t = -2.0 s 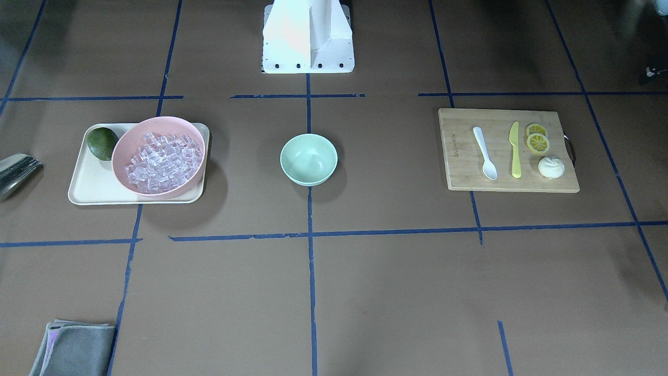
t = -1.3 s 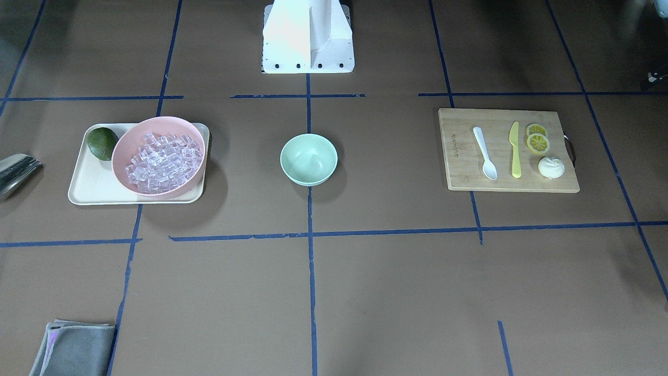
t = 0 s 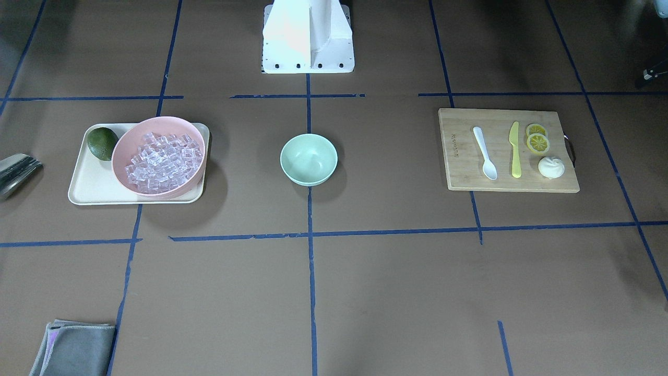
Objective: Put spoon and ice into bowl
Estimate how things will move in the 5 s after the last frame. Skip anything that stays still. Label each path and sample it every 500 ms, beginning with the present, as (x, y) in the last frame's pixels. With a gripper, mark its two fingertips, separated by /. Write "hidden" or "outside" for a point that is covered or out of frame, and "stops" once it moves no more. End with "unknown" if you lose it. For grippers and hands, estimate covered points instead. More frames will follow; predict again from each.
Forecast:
white plastic spoon: (485, 155) (485, 155) (485, 155) (485, 155) (485, 155) (485, 155) (485, 155) (483, 155) (481, 155) (476, 154) (467, 151)
robot's left gripper: outside/(637, 86) outside/(637, 86) (665, 98)/(631, 86) (605, 112)/(574, 102) (537, 136)/(504, 130) (505, 150)/(472, 146) (495, 149)/(464, 148) (485, 149)/(470, 148) (481, 149)/(474, 149) (478, 149)/(472, 149) (467, 147)/(461, 146)

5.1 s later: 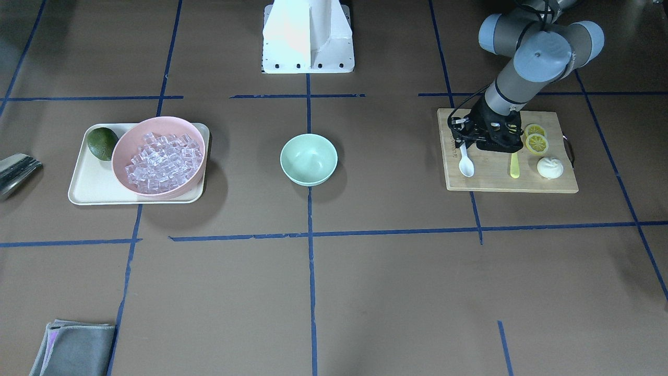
white plastic spoon: (463, 150) (389, 150) (356, 152) (328, 153) (310, 154) stops
robot's left gripper: (464, 146)/(458, 145) (392, 143)/(385, 141) (330, 149)/(323, 148) (315, 142)/(308, 141) (321, 142)/(300, 138) (345, 131)/(318, 125) (356, 128)/(329, 123) (358, 131)/(331, 126) stops
robot's right gripper: outside outside outside outside outside outside (87, 158)/(51, 161) (142, 169)/(109, 158) (166, 167)/(136, 152) (172, 167)/(144, 153) (163, 166)/(150, 160)

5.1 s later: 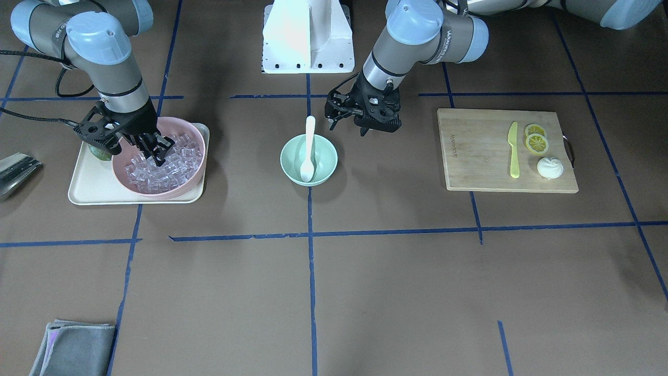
clear ice cube: (163, 158) (192, 144) (238, 144) (287, 146) (312, 159) (316, 169) stops
robot's left gripper: (361, 133)/(332, 128) (362, 132)/(332, 126) (385, 126)/(350, 118) (413, 119)/(378, 112) (464, 122)/(429, 116) (546, 117)/(509, 109) (626, 122)/(585, 111) outside/(639, 105) outside/(645, 97) outside/(645, 94) outside/(643, 89)
robot's right gripper: (161, 166)/(151, 161) (191, 152)/(182, 148) (270, 134)/(261, 131) (312, 150)/(303, 147) (308, 150)/(285, 144) (212, 129)/(176, 123) (43, 126)/outside outside outside stops

